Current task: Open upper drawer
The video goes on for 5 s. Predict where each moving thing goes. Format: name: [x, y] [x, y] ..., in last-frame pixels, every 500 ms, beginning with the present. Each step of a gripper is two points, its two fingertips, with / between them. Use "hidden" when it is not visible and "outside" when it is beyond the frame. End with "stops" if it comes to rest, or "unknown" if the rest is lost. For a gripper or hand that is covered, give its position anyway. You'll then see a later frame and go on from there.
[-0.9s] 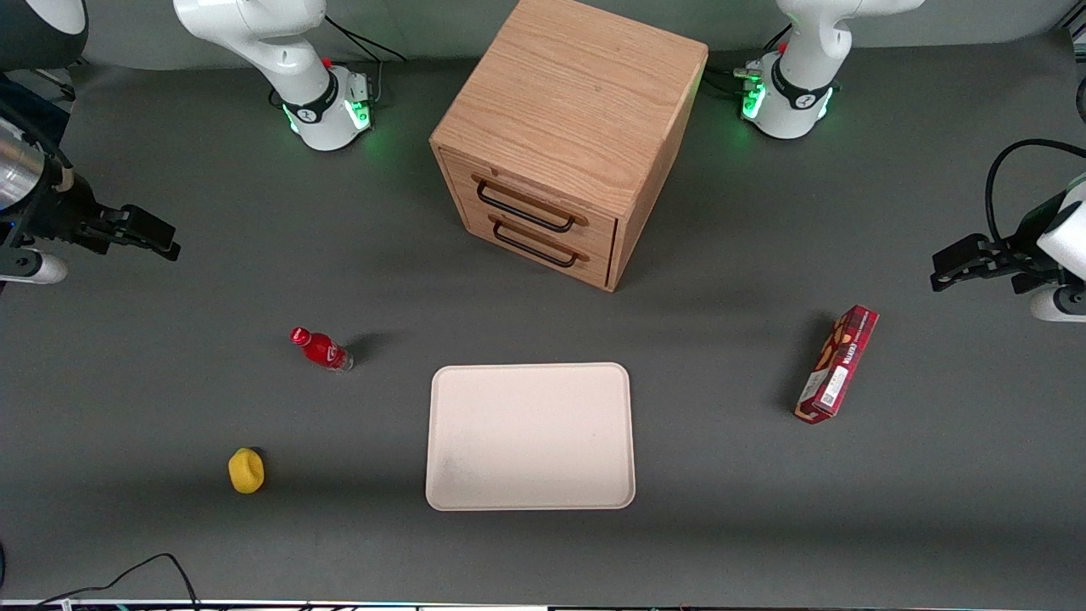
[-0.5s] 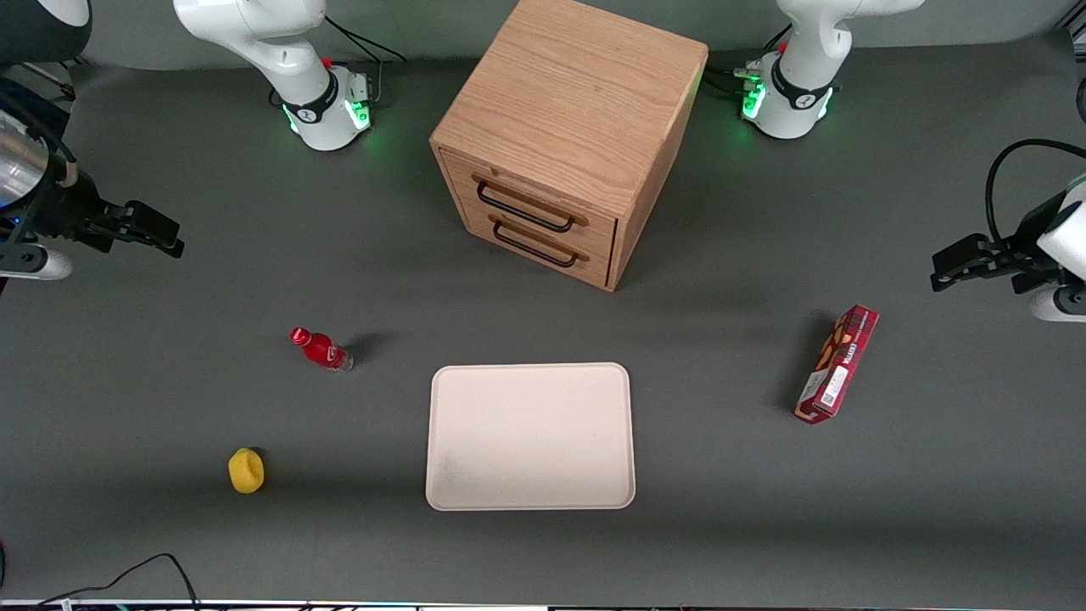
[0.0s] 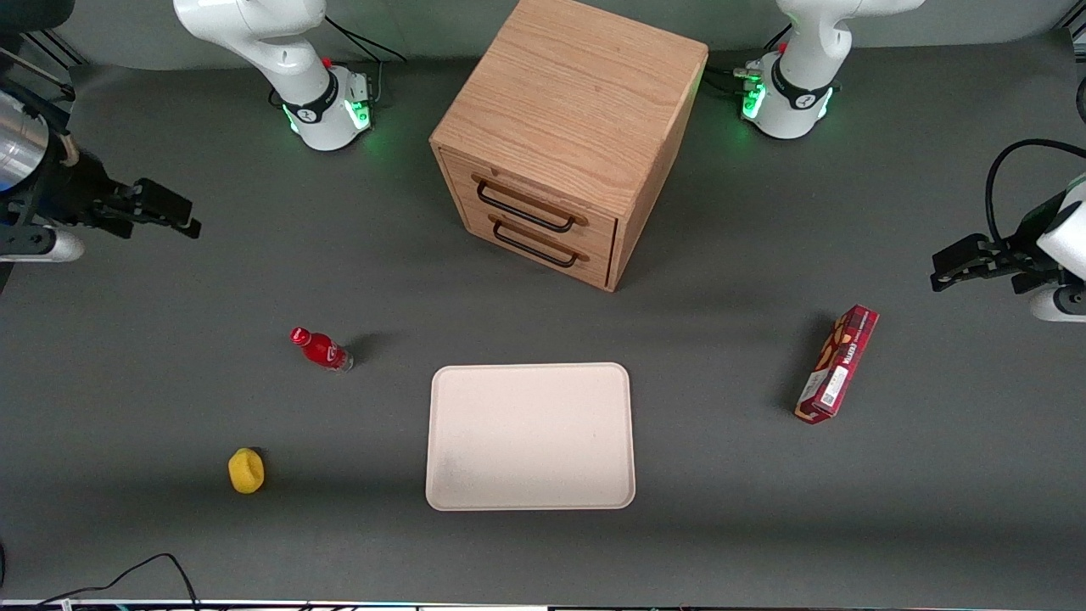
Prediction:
wooden upper drawer with black handle: [560, 148] [560, 148] [560, 148] [560, 148] [555, 157] [548, 170] [537, 191] [521, 219] [504, 251] [492, 273] [492, 273]
gripper: [136, 233]/[198, 232] [292, 219]/[340, 175] [431, 245]/[458, 189] [497, 255]/[517, 204] [509, 256]/[529, 208] [507, 269]/[526, 221] [487, 319]/[509, 272] [463, 348]/[485, 301] [432, 383]/[454, 333] [393, 418]/[419, 360] [265, 344]/[322, 287]

